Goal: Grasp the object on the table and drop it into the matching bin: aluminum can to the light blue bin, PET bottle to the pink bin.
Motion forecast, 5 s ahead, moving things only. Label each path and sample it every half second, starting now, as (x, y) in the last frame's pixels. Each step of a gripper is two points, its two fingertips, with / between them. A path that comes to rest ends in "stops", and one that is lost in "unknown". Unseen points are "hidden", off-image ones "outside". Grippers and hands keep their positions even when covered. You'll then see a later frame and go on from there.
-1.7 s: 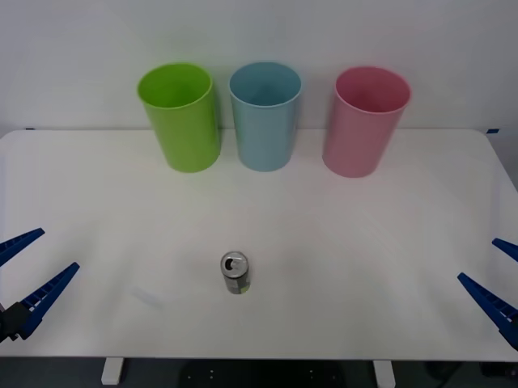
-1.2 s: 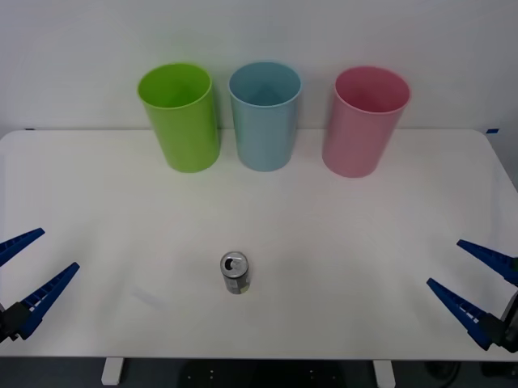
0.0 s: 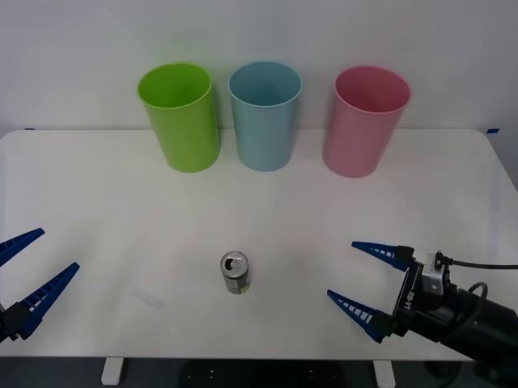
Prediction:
aluminum can: (236, 272) (236, 272) (236, 272) (236, 272) (236, 272) (236, 272) (236, 272) (232, 278) (238, 263) (249, 242) (270, 205)
robot's right gripper: (333, 290)/(354, 246) (300, 295)/(323, 250) (277, 298)/(299, 253) (252, 298)/(275, 254) (232, 297)/(257, 253) (218, 297)/(244, 254) (211, 297)/(236, 257) (222, 278)/(226, 272) (223, 267)/(225, 265) (239, 239)/(240, 237) (256, 200)/(258, 198)

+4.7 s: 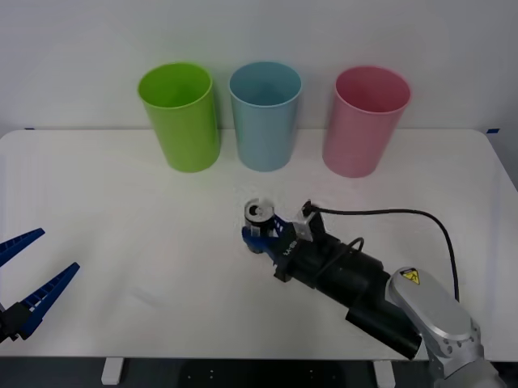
aluminum can: (259, 226) (279, 187) (293, 141) (293, 94) (286, 68) (277, 59) (268, 50) hidden hidden hidden hidden
robot's right gripper: (247, 221)/(248, 219) (266, 181)/(268, 180) (279, 131)/(281, 130) (277, 80)/(279, 79) (271, 55)/(273, 54) (262, 44)/(265, 44) (256, 40)/(259, 39) (242, 43)/(272, 37) (238, 48)/(282, 38) (251, 76)/(293, 60) (278, 126)/(313, 101)

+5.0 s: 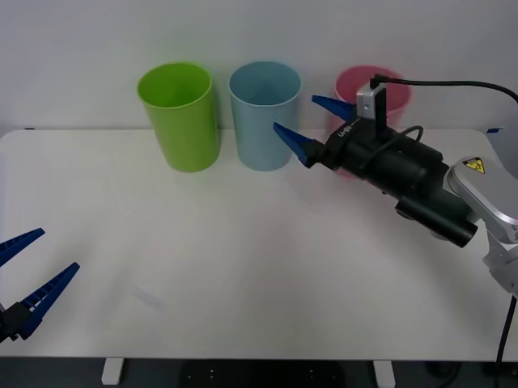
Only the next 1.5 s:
robot's right gripper: (278, 126)/(313, 101) (312, 178)/(340, 144) (335, 223)/(359, 181) (342, 258)/(366, 210)

